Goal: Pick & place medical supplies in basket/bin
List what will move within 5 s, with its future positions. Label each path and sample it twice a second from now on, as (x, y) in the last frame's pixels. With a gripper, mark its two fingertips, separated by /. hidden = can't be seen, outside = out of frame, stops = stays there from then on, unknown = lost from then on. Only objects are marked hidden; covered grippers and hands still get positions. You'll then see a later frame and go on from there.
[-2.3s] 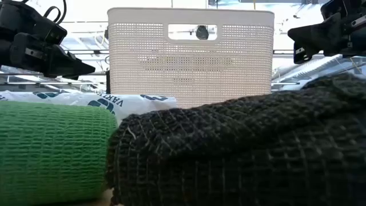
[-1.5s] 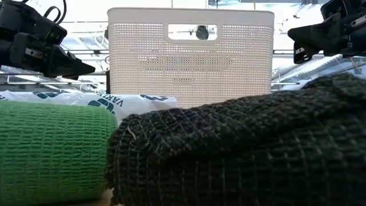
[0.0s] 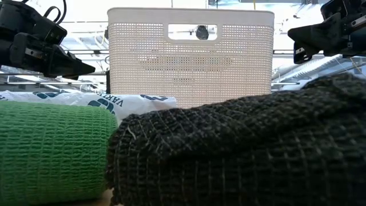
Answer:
dark mesh bandage roll: (246, 152) (246, 152) (246, 152) (246, 152) (246, 152) (246, 152) (246, 152) (246, 152) (246, 152) (246, 152) (233, 146)
robot's left gripper: (95, 71)/(93, 70) (95, 71)/(93, 70) (95, 69)/(94, 68) (97, 50)/(96, 49) (98, 51)/(97, 50) (98, 51)/(97, 50) (98, 52)/(97, 50) (98, 58)/(96, 57) (99, 61)/(97, 60) stops
robot's right gripper: (290, 58)/(290, 58) (290, 58)/(290, 58) (290, 58)/(290, 58) (293, 20)/(293, 20) outside outside outside outside outside/(325, 45) outside outside

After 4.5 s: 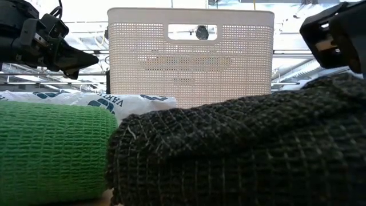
dark mesh bandage roll: (246, 152) (233, 146) (220, 140) (238, 148) (247, 149) stops
white roll: hidden hidden (360, 40) hidden hidden hidden hidden hidden hidden (190, 34) hidden
robot's left gripper: (99, 62)/(97, 60) (99, 62)/(98, 60) (99, 62)/(98, 60) (99, 62)/(98, 60) (99, 62)/(98, 60) (99, 62)/(98, 61) (100, 63)/(99, 62) (100, 63)/(99, 62) (100, 64)/(99, 63) (99, 66)/(99, 65) (99, 69)/(98, 68)
robot's right gripper: outside outside outside outside outside outside outside/(281, 5) outside (215, 5)/(216, 9) (192, 61)/(192, 61) (185, 95)/(183, 91)

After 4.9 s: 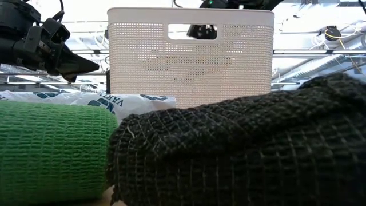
robot's right gripper: (186, 89)/(184, 85) (186, 116)/(185, 113) (191, 101)/(191, 98) (173, 70)/(173, 69) (167, 111)/(166, 108) (174, 142)/(172, 139) (174, 143)/(172, 140) (176, 126)/(175, 123) (184, 49)/(183, 50) outside outside

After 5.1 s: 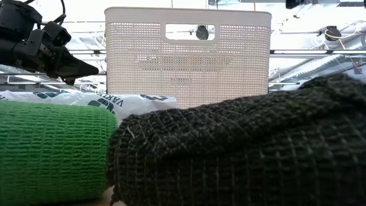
white printed packet: (83, 114) (83, 114) (83, 114) (83, 114) (83, 114) (83, 114) (83, 114) (87, 114) (78, 109) hidden hidden
robot's left gripper: (99, 72)/(98, 71) (98, 74)/(97, 73) (93, 82)/(92, 81) (87, 10)/(85, 8) outside (15, 7)/outside (22, 61)/outside (41, 105)/outside outside outside outside
robot's right gripper: outside (288, 7)/(288, 7) (282, 27)/(282, 27) (282, 29)/(282, 29) (282, 29)/(282, 29) (282, 30)/(282, 30) (282, 30)/(282, 30) (277, 40)/(277, 40) stops

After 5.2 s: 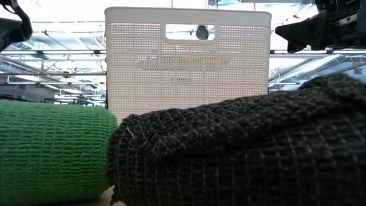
white printed packet: hidden (110, 2) (111, 2) hidden hidden (31, 10) (63, 11) hidden (206, 2) (205, 47) hidden
robot's left gripper: outside outside outside outside outside outside outside outside outside (198, 37)/(198, 37) (203, 84)/(203, 84)

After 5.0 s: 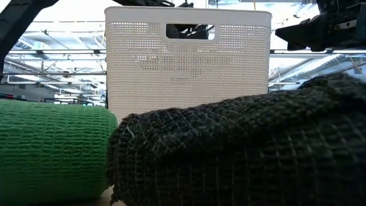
robot's left gripper: (203, 84)/(203, 84) (200, 75)/(200, 75) (166, 5)/outside outside (82, 2)/(81, 2) (85, 30)/(84, 30) (93, 37)/(92, 37) (94, 39)/(93, 39) stops
robot's right gripper: (277, 43)/(277, 43) (277, 44)/(277, 44) (277, 45)/(277, 45) (277, 44)/(277, 44) (277, 44)/(277, 44) (277, 43)/(277, 43) (278, 36)/(278, 36) outside outside (286, 17)/(241, 32) (317, 150)/(263, 134)

